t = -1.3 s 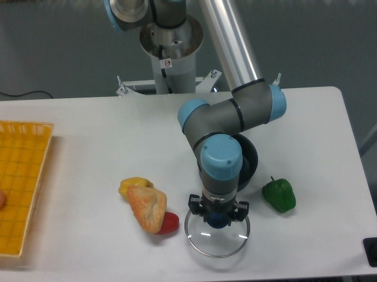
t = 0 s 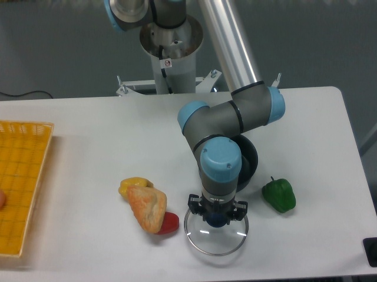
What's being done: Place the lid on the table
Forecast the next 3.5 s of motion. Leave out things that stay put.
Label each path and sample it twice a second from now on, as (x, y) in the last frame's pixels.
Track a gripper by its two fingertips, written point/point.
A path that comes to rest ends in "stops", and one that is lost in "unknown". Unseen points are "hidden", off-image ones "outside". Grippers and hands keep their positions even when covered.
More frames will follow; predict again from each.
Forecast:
gripper: (225, 221)/(208, 218) (224, 222)/(207, 219) (224, 223)/(207, 220) (223, 224)/(205, 221) (222, 224)/(205, 221) (225, 226)/(203, 222) (229, 226)/(198, 221) (234, 222)/(202, 213)

